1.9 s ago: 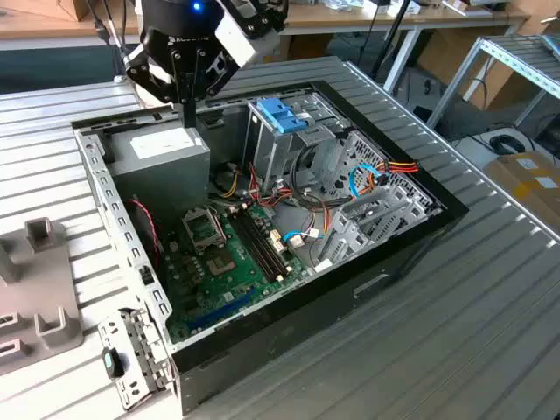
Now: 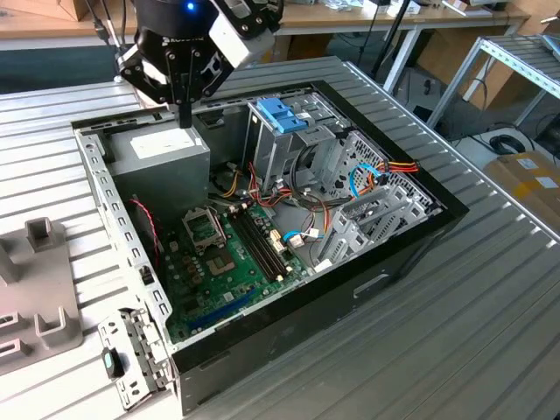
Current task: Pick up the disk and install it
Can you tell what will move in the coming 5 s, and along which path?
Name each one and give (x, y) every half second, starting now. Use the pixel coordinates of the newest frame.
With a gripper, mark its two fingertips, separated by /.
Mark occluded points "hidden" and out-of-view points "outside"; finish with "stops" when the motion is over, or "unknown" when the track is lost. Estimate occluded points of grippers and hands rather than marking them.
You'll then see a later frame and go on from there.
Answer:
gripper: (185, 127)/(184, 127) (184, 127)/(183, 127) (183, 127)/(183, 128) (182, 128)/(182, 128) (180, 128)/(180, 128) (179, 128)/(178, 128) (177, 129)/(177, 129) (175, 129)/(175, 129) (172, 130)/(172, 130) stops

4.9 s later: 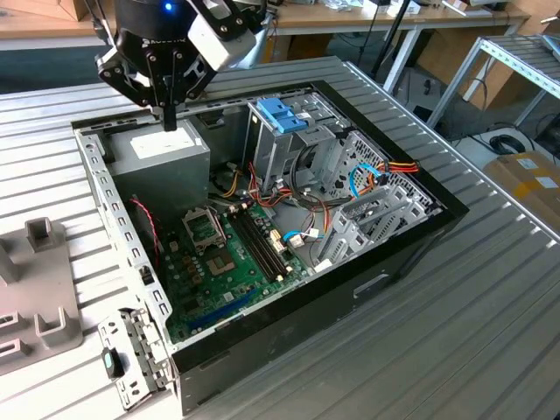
gripper: (170, 130)/(170, 130) (169, 130)/(168, 130) (167, 131)/(167, 131) (165, 131)/(165, 131) (164, 131)/(164, 131) (162, 132)/(162, 132) (160, 132)/(160, 132) (158, 133)/(157, 133) (156, 133)/(156, 133) stops

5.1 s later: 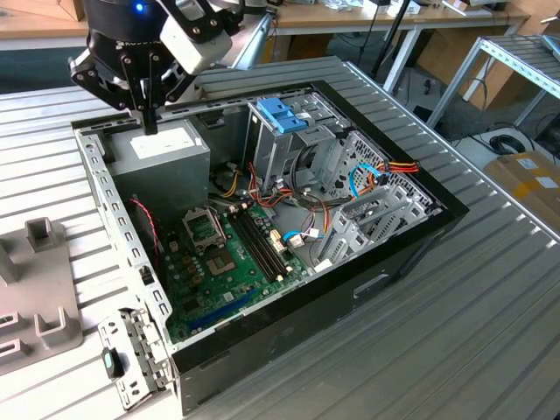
gripper: (151, 134)/(151, 134) (149, 135)/(148, 135) (146, 135)/(146, 135) (144, 135)/(144, 136) (142, 136)/(142, 136) (139, 137)/(139, 137) (136, 137)/(136, 137) (134, 138)/(134, 138) (132, 138)/(131, 138) (129, 139)/(129, 139) (126, 139)/(126, 139)

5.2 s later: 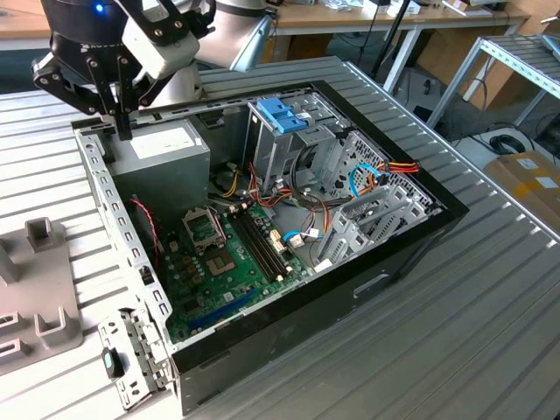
gripper: (126, 139)/(125, 139) (123, 140)/(123, 140) (120, 140)/(120, 140) (118, 141)/(118, 141) (116, 141)/(116, 141) (114, 142)/(114, 142) (112, 142)/(111, 142) (109, 143)/(109, 143) (107, 143)/(107, 143) (105, 144)/(105, 144) (103, 144)/(103, 144)

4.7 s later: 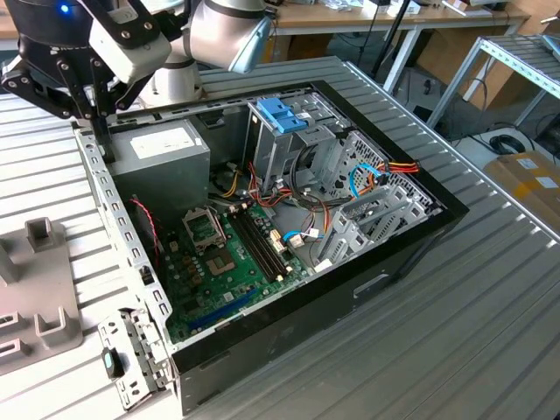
gripper: (104, 144)/(104, 144) (102, 144)/(102, 144) (100, 145)/(99, 145) (97, 145)/(97, 145) (94, 146)/(94, 146) (91, 146)/(91, 146) (89, 147)/(89, 147) (88, 147)/(87, 147) (86, 148)/(85, 148) (83, 148)/(83, 148) (81, 149)/(81, 149)

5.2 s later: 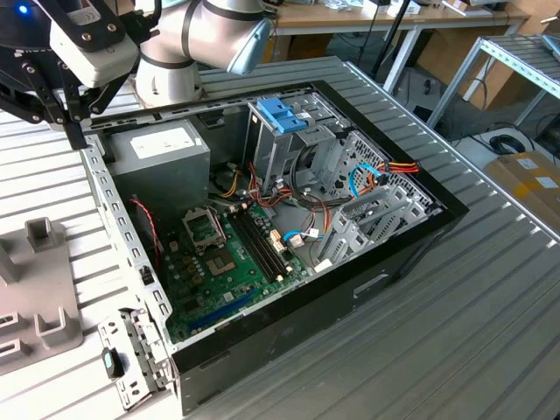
gripper: (80, 149)/(80, 149) (78, 149)/(78, 149) (75, 150)/(75, 150) (72, 150)/(72, 150) (68, 151)/(68, 151) (65, 152)/(65, 152) (62, 152)/(62, 152) (60, 153)/(60, 153) (56, 154)/(56, 154) (54, 154)/(53, 154) (51, 155)/(51, 155)

